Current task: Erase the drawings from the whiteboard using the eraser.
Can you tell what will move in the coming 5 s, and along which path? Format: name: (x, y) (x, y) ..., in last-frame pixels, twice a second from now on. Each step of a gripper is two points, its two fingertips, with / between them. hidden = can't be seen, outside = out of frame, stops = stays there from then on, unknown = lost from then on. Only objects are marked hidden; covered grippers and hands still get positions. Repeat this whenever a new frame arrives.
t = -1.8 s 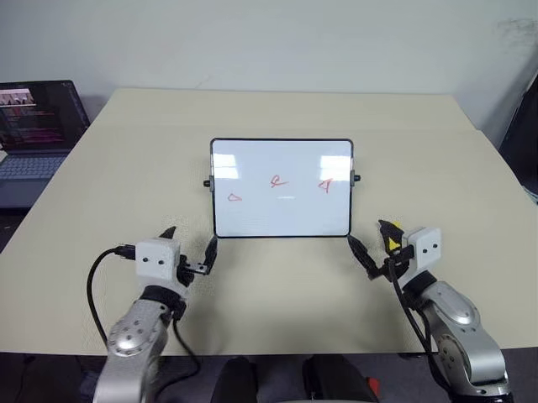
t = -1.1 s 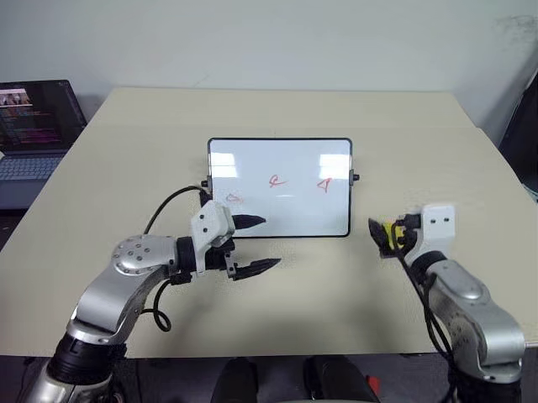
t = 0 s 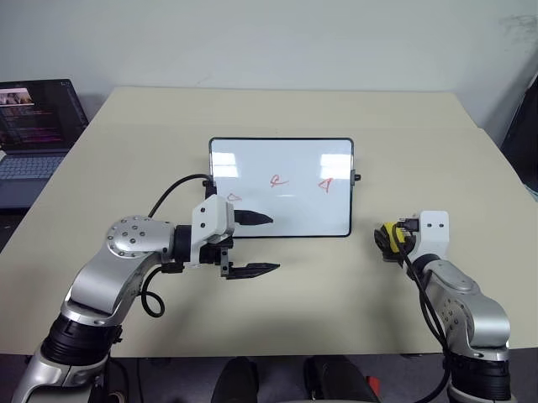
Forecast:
yellow and black eraser: (393, 237) (369, 234) (337, 231) (269, 200) hidden hidden hidden hidden hidden hidden hidden
left gripper: (273, 221)/(280, 265) (247, 222)/(262, 260) (214, 223)/(238, 254) (195, 223)/(219, 250) (193, 222)/(216, 250) (196, 223)/(219, 251) (198, 225)/(221, 254) (200, 226)/(222, 255) (199, 227)/(221, 256) (199, 226)/(221, 255) (208, 212)/(229, 242)
right gripper: (375, 230)/(398, 225) (350, 229)/(371, 222) (318, 229)/(336, 219) (256, 204)/(270, 190) (234, 203)/(244, 188) (237, 208)/(245, 191) (241, 200)/(250, 183) (245, 206)/(252, 189) (237, 192)/(244, 174) (235, 195)/(243, 176) (253, 205)/(264, 188)

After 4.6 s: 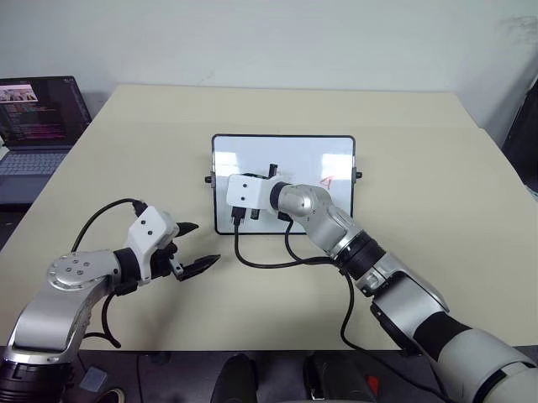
yellow and black eraser: hidden hidden (297, 217) (284, 179) (283, 174) (285, 175) (284, 197) (293, 188) (276, 201) (304, 216) (332, 231)
left gripper: (199, 226)/(221, 255) (210, 209)/(231, 239) (220, 191)/(241, 222) (222, 197)/(243, 226) (223, 198)/(244, 228) (224, 199)/(244, 228) (224, 199)/(245, 229) (226, 199)/(246, 229) (227, 199)/(247, 229) (241, 196)/(259, 228) (255, 193)/(270, 227)
right gripper: (235, 196)/(244, 178) (257, 207)/(269, 191) (278, 218)/(293, 203) (269, 180)/(286, 168) (270, 175)/(287, 164) (272, 175)/(289, 165) (270, 199)/(286, 186) (279, 190)/(295, 176) (261, 202)/(277, 189) (288, 216)/(304, 204) (314, 230)/(331, 219)

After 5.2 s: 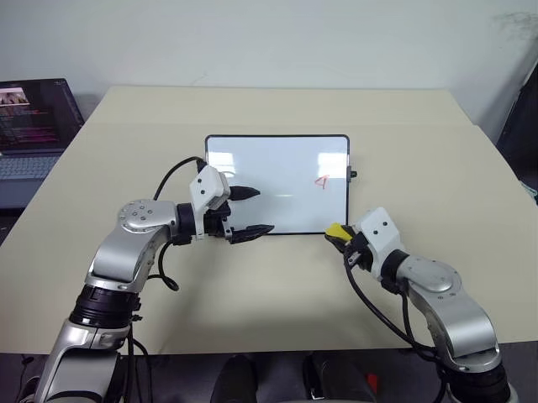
yellow and black eraser: (343, 238) (339, 222) (334, 204) (336, 180) (325, 187) (328, 176) (358, 197) (387, 218) (395, 220) (397, 222) (398, 224)
left gripper: (261, 192)/(275, 227) (260, 192)/(274, 226) (257, 191)/(272, 225) (255, 191)/(270, 225) (254, 193)/(269, 226) (253, 194)/(269, 228) (274, 199)/(286, 237) (295, 205)/(303, 246) (312, 203)/(317, 244) (293, 201)/(306, 238) (223, 193)/(258, 210)
right gripper: (324, 235)/(342, 225) (323, 220)/(340, 210) (319, 202)/(336, 192) (322, 178)/(340, 169) (312, 187)/(329, 175) (316, 175)/(333, 165) (345, 194)/(364, 186) (374, 212)/(395, 207) (382, 212)/(406, 208) (376, 211)/(412, 209) (356, 230)/(392, 221)

